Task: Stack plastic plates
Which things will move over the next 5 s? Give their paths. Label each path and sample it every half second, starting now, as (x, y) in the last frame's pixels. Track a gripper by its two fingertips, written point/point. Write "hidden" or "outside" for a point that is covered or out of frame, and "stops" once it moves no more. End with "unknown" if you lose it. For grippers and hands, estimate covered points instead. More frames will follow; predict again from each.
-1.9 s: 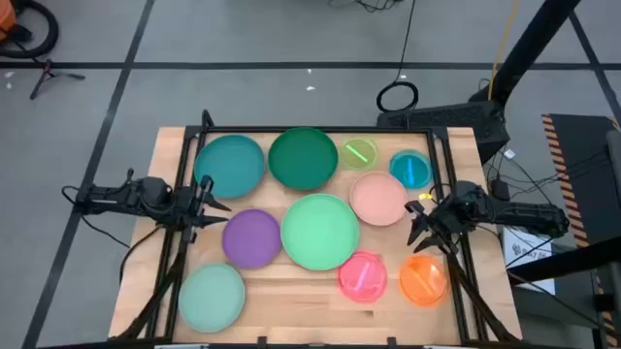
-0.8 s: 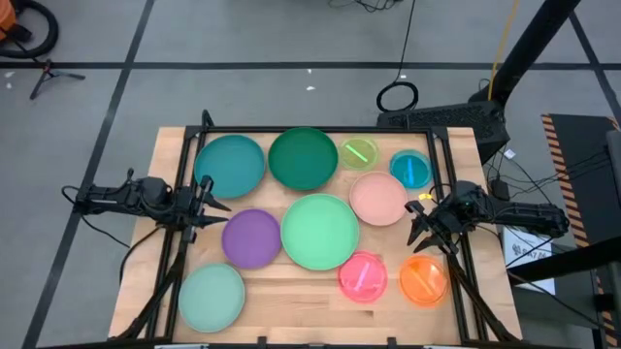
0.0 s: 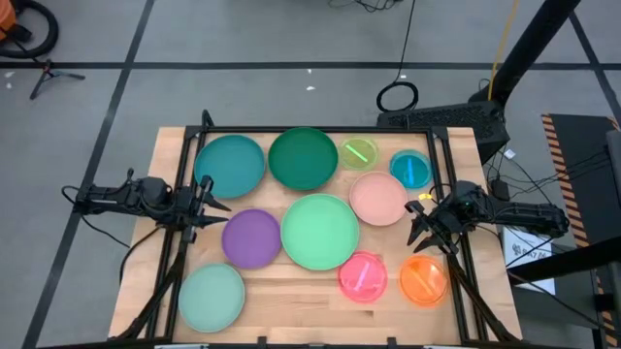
robot's left gripper: (231, 212)/(229, 220) (231, 212)/(229, 220) (231, 212)/(229, 220) (231, 210)/(229, 219) (221, 204)/(218, 213) (209, 196)/(206, 205) (211, 202)/(207, 212) (271, 172)/(273, 179) (258, 170)/(263, 176) (244, 182)/(249, 187) (248, 184)/(252, 189)
robot's right gripper: (412, 253)/(407, 247) (412, 253)/(407, 247) (412, 253)/(407, 247) (412, 253)/(407, 247) (388, 210)/(386, 202) (387, 201)/(386, 194) (383, 175)/(383, 167) (381, 145)/(384, 137) stops

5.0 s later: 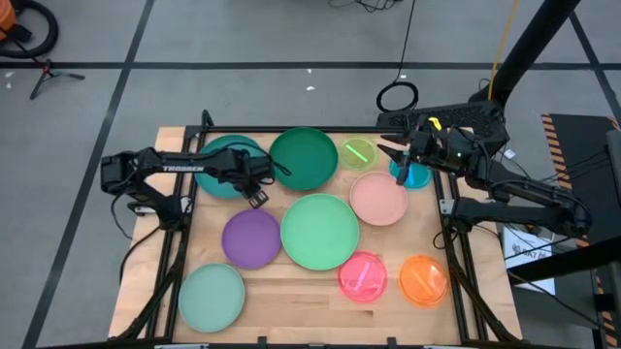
dark teal plate: (230, 166) (230, 166) (230, 166) (230, 166) (229, 165) (229, 162) (226, 153) (253, 144) (291, 147) (304, 153) (303, 155)
robot's left gripper: (248, 184)/(252, 189) (247, 181)/(251, 186) (249, 184)/(253, 189) (251, 183)/(255, 188) (249, 185)/(253, 191) (248, 185)/(249, 186) (244, 178)/(245, 179) (258, 167)/(258, 168) (303, 179)/(303, 180) (296, 180)/(296, 181) (296, 181)/(296, 182)

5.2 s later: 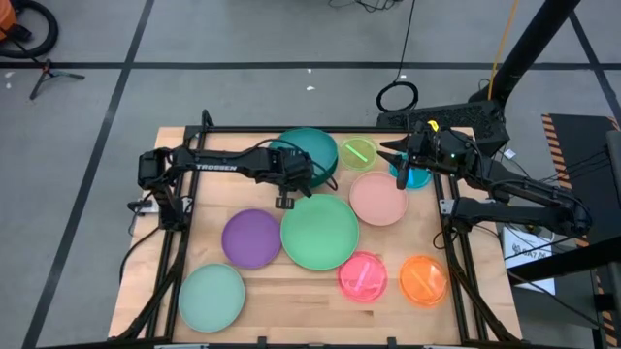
robot's left gripper: (296, 181)/(296, 181) (296, 181)/(296, 181) (297, 177)/(296, 184) (294, 179)/(294, 187) (292, 184)/(292, 193) (284, 191)/(284, 199) (280, 199)/(281, 207) (285, 206)/(286, 214) (291, 208)/(293, 215) (290, 203)/(293, 210) (288, 201)/(294, 214)

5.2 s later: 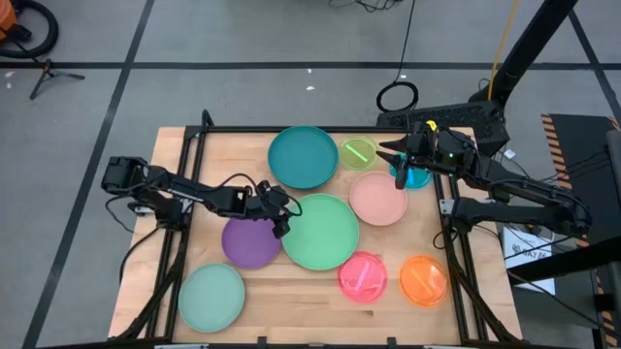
large light green plate: (319, 232) (319, 232) (319, 232) (319, 232) (318, 235) (317, 237) (316, 238) (316, 238) (315, 237) (313, 232) (312, 213)
robot's left gripper: (288, 202)/(294, 215) (290, 203)/(296, 216) (289, 205)/(296, 217) (291, 206)/(297, 218) (292, 210)/(295, 215) (293, 211)/(295, 213) (294, 210)/(295, 211) (294, 210)/(295, 211) (294, 207)/(295, 208) (294, 198)/(295, 199) (291, 180)/(292, 181)

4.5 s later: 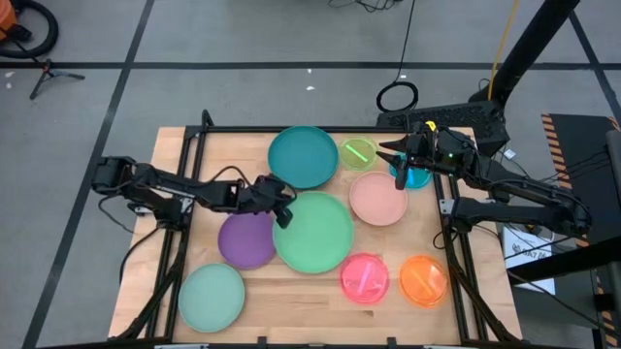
large light green plate: (313, 232) (312, 213) (305, 175) (298, 157) (293, 147) (295, 148) (295, 149) (295, 150) (294, 150) (293, 151) (301, 155)
robot's left gripper: (294, 198)/(295, 199) (291, 180)/(292, 181) (279, 149)/(280, 150) (269, 132)/(270, 133) (263, 126)/(264, 127) (264, 129)/(265, 130) (265, 130)/(266, 130) (265, 130)/(266, 131) (264, 132)/(266, 132) (264, 134)/(265, 134) (263, 134)/(270, 137)

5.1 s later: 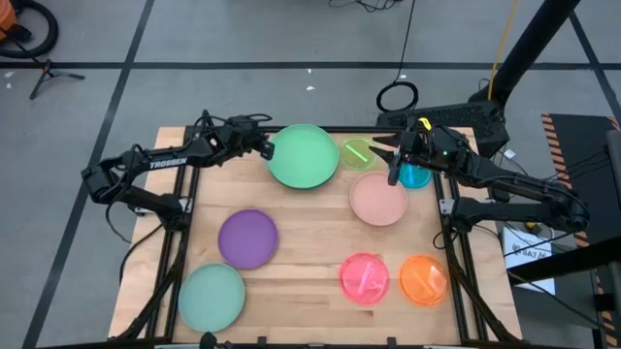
robot's left gripper: (263, 133)/(269, 136) (270, 134)/(275, 141) (272, 138)/(275, 146) (266, 143)/(269, 151) (255, 125)/(259, 133) (249, 117)/(255, 124) (249, 116)/(254, 123) (249, 117)/(254, 124) (249, 117)/(254, 124) (249, 117)/(254, 124) (254, 149)/(258, 155)
robot's right gripper: (370, 146)/(373, 139) (372, 159)/(375, 153) (373, 160)/(375, 154) (373, 159)/(375, 154) (360, 160)/(363, 156) (355, 180)/(359, 176) (385, 212)/(390, 208) (378, 212)/(384, 210) (357, 218)/(362, 215) (359, 226)/(363, 222) (361, 228)/(364, 223)

